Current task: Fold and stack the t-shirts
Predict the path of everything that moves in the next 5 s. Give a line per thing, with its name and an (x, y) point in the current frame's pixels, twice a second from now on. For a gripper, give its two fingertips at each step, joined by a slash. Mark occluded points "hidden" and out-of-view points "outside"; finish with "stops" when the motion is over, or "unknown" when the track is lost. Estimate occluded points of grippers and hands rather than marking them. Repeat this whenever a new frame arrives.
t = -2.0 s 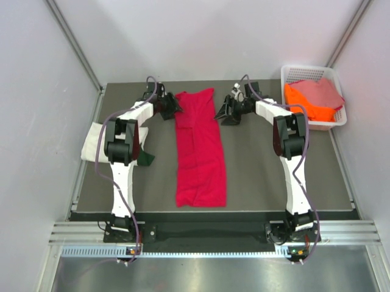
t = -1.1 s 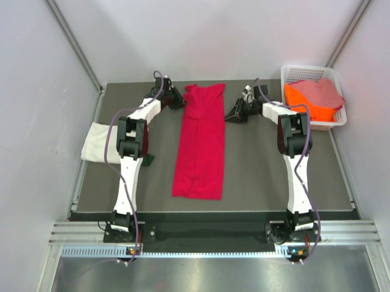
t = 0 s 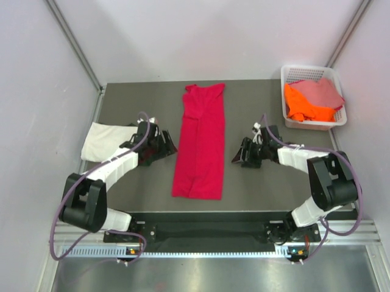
red t-shirt: (200, 144) (200, 144) (200, 144) (203, 145) (204, 145) (205, 144) (205, 134) (205, 125) (205, 121) stops
robot's left gripper: (164, 156)/(177, 151) (165, 173)/(176, 169) (164, 184)/(175, 180) (172, 193)/(182, 189) (182, 198)/(183, 197) (185, 196)/(185, 196) (186, 166)/(186, 166) (184, 132)/(184, 132) (186, 122)/(186, 122) (173, 131)/(186, 121) (170, 150)/(181, 143)
robot's right gripper: (232, 162)/(241, 165) (219, 182)/(226, 184) (216, 195)/(217, 196) (224, 197)/(224, 197) (224, 197)/(224, 197) (227, 197)/(227, 197) (228, 162)/(228, 162) (225, 130)/(225, 130) (221, 118)/(221, 118) (223, 125)/(236, 130) (228, 137)/(238, 139)

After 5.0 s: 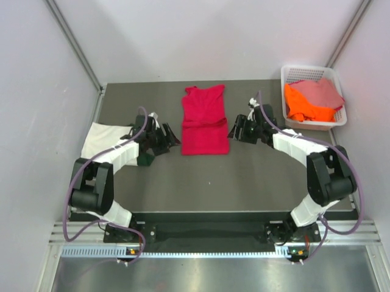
red t-shirt: (205, 121) (205, 121) (205, 121) (205, 121) (204, 122) (203, 127) (205, 134) (208, 141) (208, 143) (207, 140) (207, 139)
robot's left gripper: (170, 150)/(181, 143) (178, 155)/(187, 150) (181, 153)/(188, 149) (184, 152)/(189, 149) (186, 151)/(186, 151) (184, 158)/(184, 158) (183, 157)/(183, 157) (188, 169)/(188, 169) (187, 144)/(187, 144) (179, 121)/(191, 111) (155, 126)/(170, 121)
robot's right gripper: (228, 137)/(238, 139) (225, 148)/(231, 150) (225, 149)/(225, 149) (225, 150)/(225, 150) (225, 150)/(225, 150) (228, 157)/(228, 157) (234, 154)/(234, 154) (240, 162)/(240, 162) (237, 139)/(237, 139) (225, 110)/(240, 115) (231, 123)/(241, 126)

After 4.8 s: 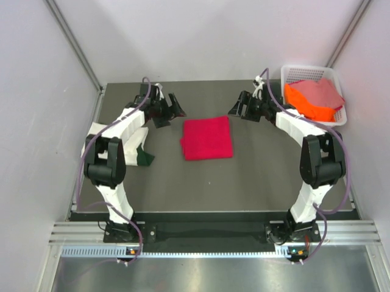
folded white and green t-shirt: (116, 144) (116, 144) (117, 144) (124, 143) (141, 139) stops
robot's left gripper: (170, 123)/(185, 115) (137, 134)/(154, 131) (136, 140)/(141, 140) (151, 141)/(151, 141) (157, 129)/(173, 127) (162, 129)/(181, 125) (172, 138)/(190, 135) (176, 140)/(192, 137) (183, 135)/(194, 131) (192, 132)/(193, 131) (190, 134)/(190, 134)
robot's right gripper: (229, 114)/(241, 117) (233, 129)/(242, 131) (232, 127)/(241, 129) (234, 128)/(242, 130) (232, 127)/(245, 131) (231, 129)/(246, 132) (230, 129)/(243, 132) (225, 128)/(237, 131) (217, 128)/(227, 130) (222, 129)/(222, 129) (220, 130)/(220, 130)

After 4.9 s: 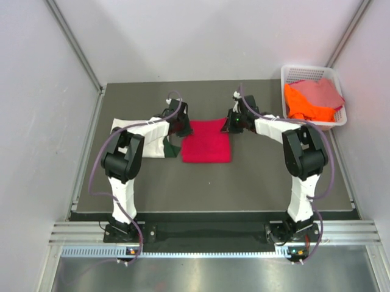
red t-shirt: (207, 141) (185, 139) (168, 139) (153, 138) (138, 138) (134, 137) (134, 142) (136, 138) stops
robot's left gripper: (192, 133)/(192, 133) (173, 128)/(173, 128) (126, 124)/(126, 124) (119, 128)/(119, 128) (121, 128)/(121, 128) (115, 125)/(115, 125) (117, 131)/(117, 131) (120, 129)/(120, 129) (115, 128)/(128, 122) (111, 116)/(130, 105) (156, 151)/(175, 146)
robot's right gripper: (221, 131)/(221, 131) (206, 128)/(206, 128) (164, 126)/(164, 126) (151, 127)/(151, 127) (151, 129)/(151, 129) (146, 132)/(146, 132) (147, 135)/(147, 135) (151, 127)/(151, 127) (152, 122)/(167, 123) (185, 128)/(199, 126) (236, 138)/(257, 137)

